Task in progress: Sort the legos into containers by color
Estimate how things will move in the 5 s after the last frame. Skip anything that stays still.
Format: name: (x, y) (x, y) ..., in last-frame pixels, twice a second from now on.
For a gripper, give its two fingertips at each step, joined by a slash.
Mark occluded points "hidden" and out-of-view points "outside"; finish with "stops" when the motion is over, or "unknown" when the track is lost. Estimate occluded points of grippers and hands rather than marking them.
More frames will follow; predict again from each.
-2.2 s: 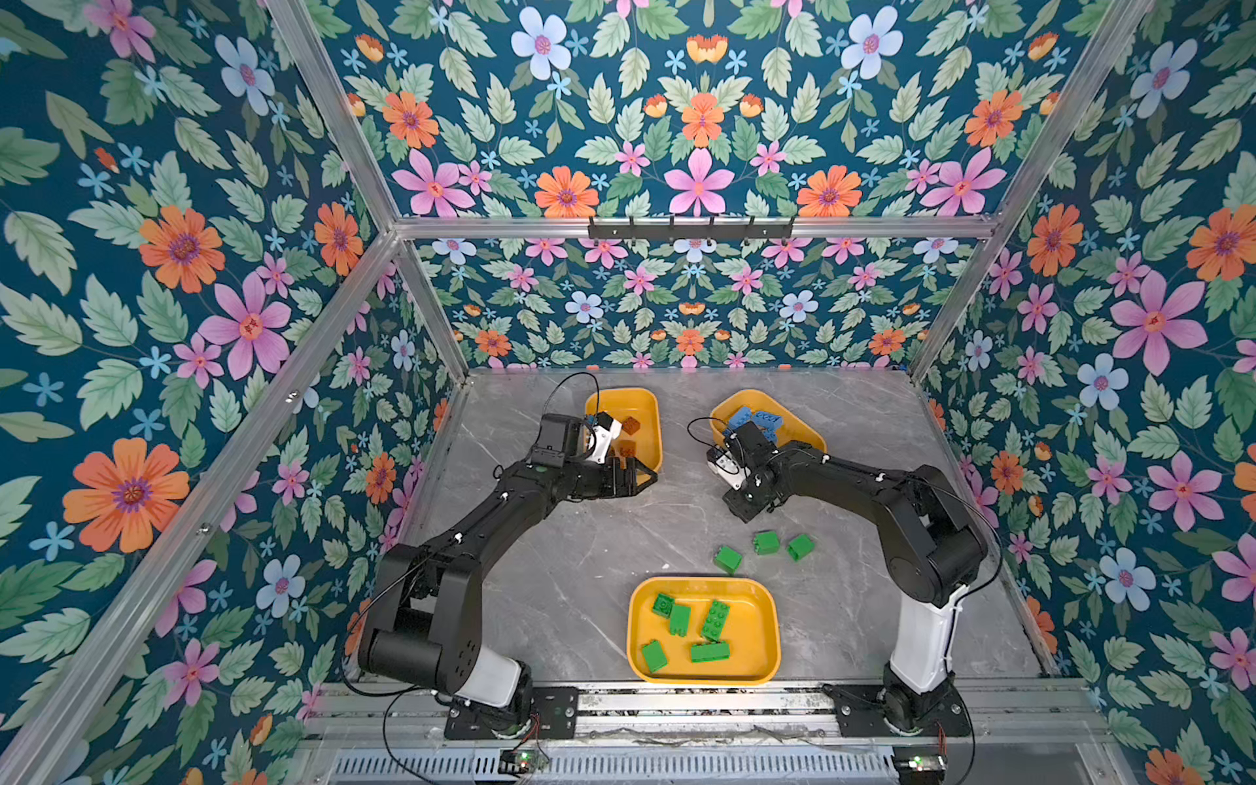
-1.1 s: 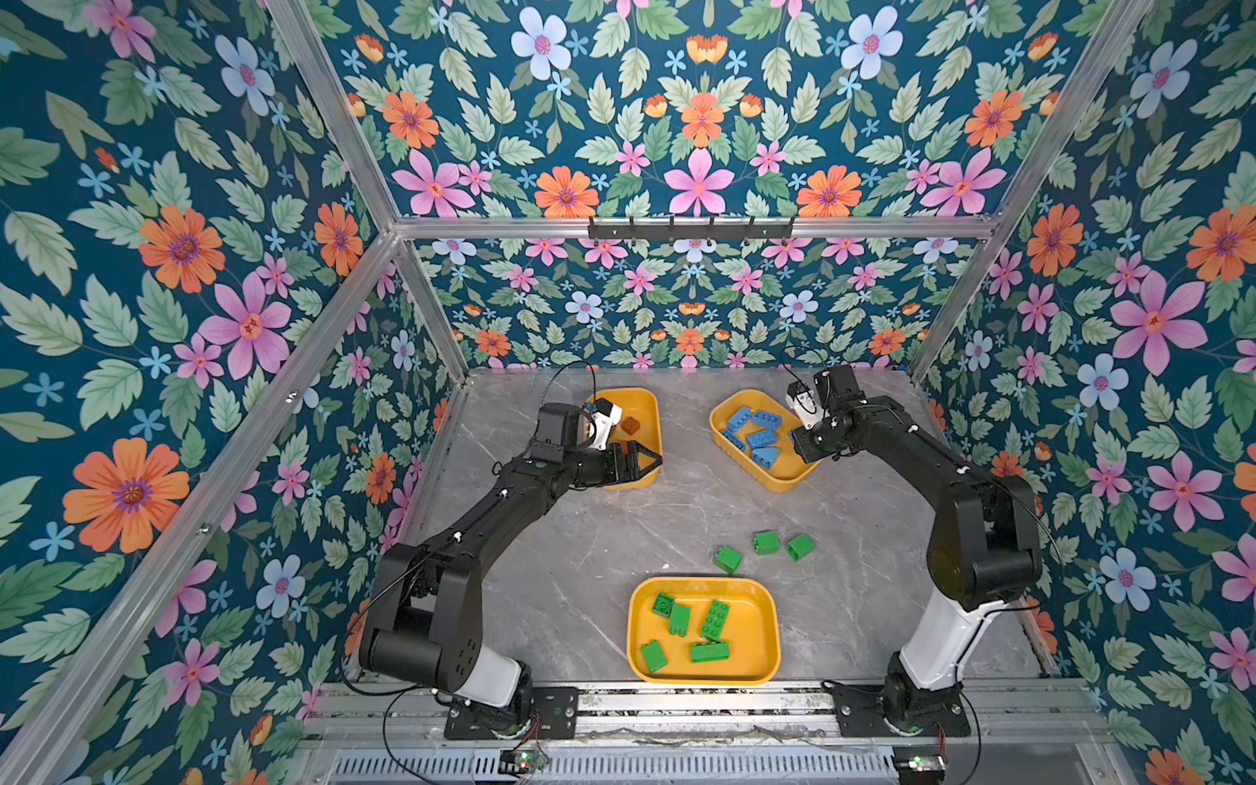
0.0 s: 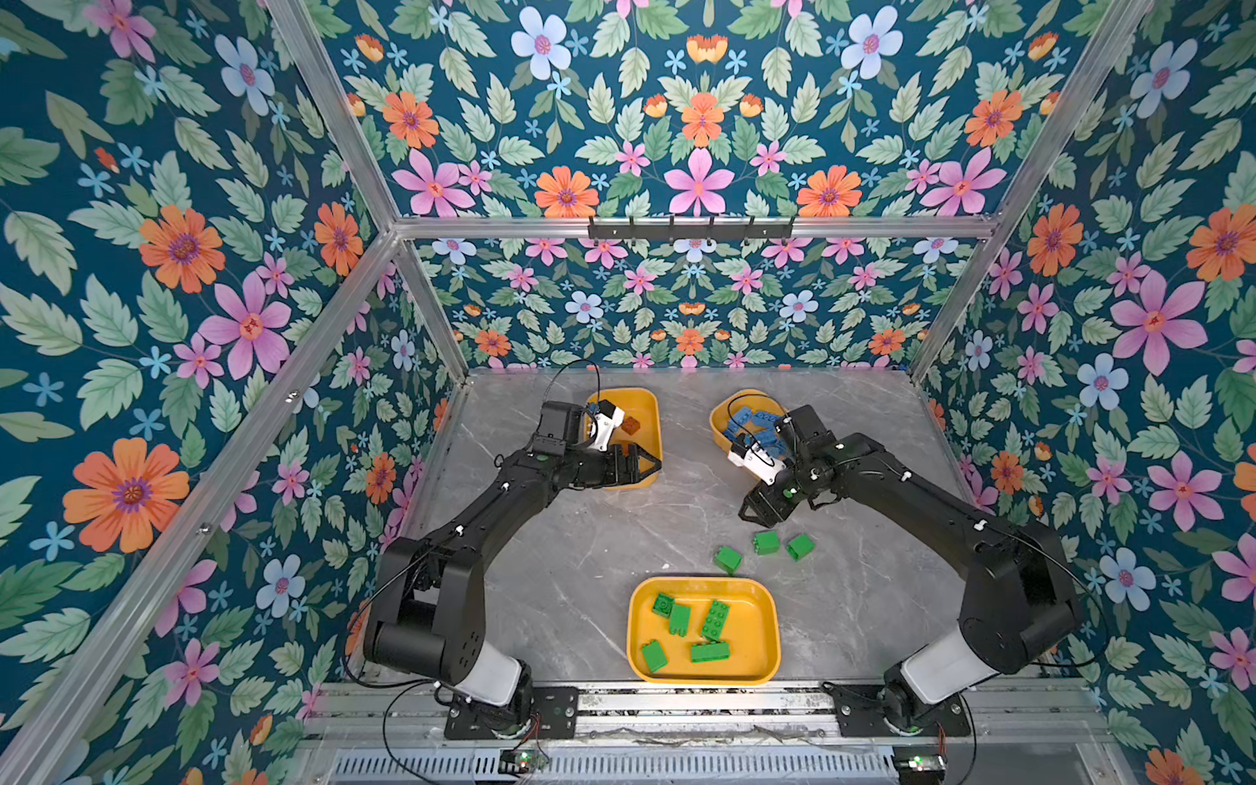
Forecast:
small green lego brick: (728, 557) (728, 557) (728, 557) (730, 549) (754, 493) (740, 532) (734, 614) (750, 640) stops
robot's right gripper: (742, 516)/(762, 494) (723, 562)/(739, 537) (721, 569)/(734, 545) (731, 556)/(737, 545) (746, 500)/(755, 489) (738, 545)/(744, 532) (739, 628)/(743, 600) (754, 562)/(766, 531) (761, 555)/(768, 523) (759, 552)/(761, 535) (755, 534)/(758, 522)

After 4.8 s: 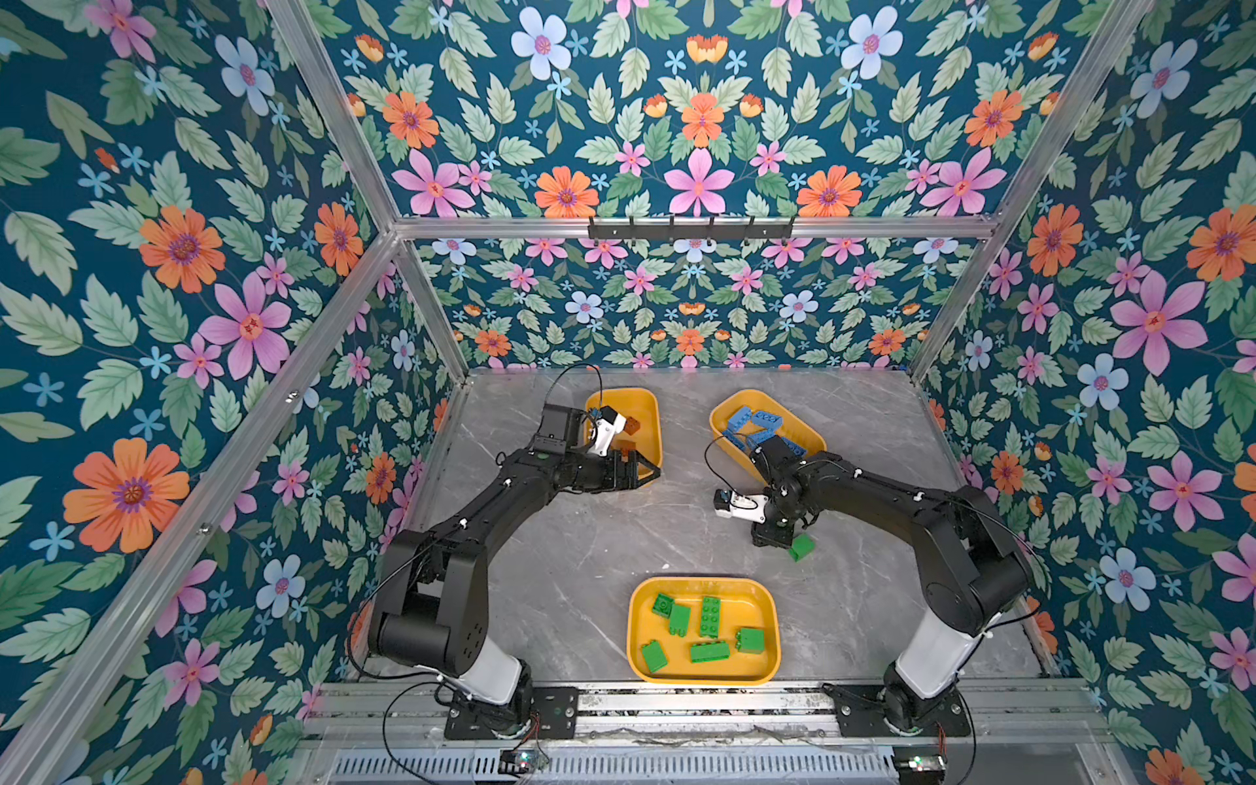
robot's right gripper: (757, 544)/(759, 532) (744, 561)/(746, 546) (725, 625)/(724, 609) (734, 604)/(738, 569) (780, 532)/(804, 511) (785, 521)/(823, 537) (786, 534)/(816, 558) (787, 543)/(803, 556) (780, 523)/(793, 531) (732, 567)/(747, 563) (736, 606)/(751, 601)

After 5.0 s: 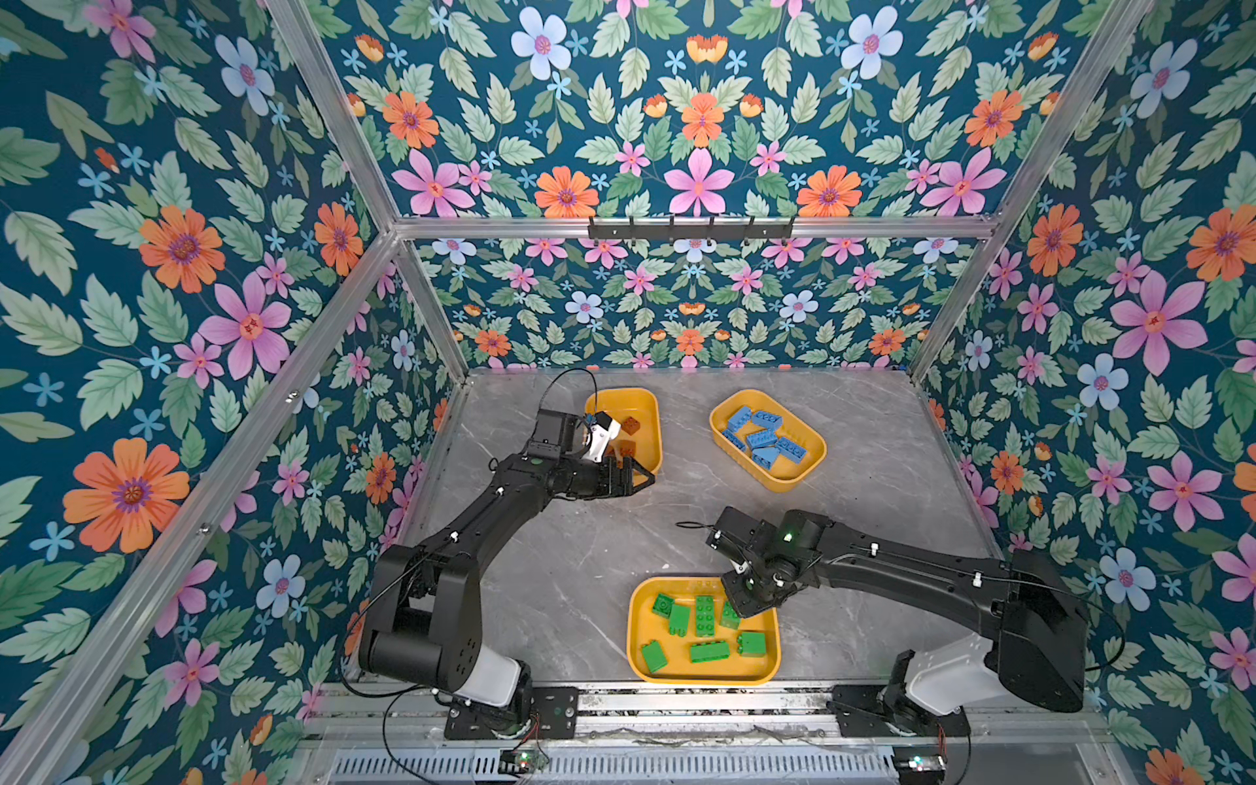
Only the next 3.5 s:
robot's left gripper: (624, 483)/(653, 479) (625, 480)/(654, 477) (613, 472)/(646, 471) (577, 461)/(618, 468) (536, 482)/(580, 490) (524, 475)/(570, 478) (508, 470)/(556, 470) (501, 476)/(549, 473)
robot's right gripper: (736, 606)/(751, 601) (740, 609)/(766, 600) (758, 554)/(795, 550) (781, 499)/(822, 494) (805, 501)/(851, 497) (820, 486)/(867, 485) stops

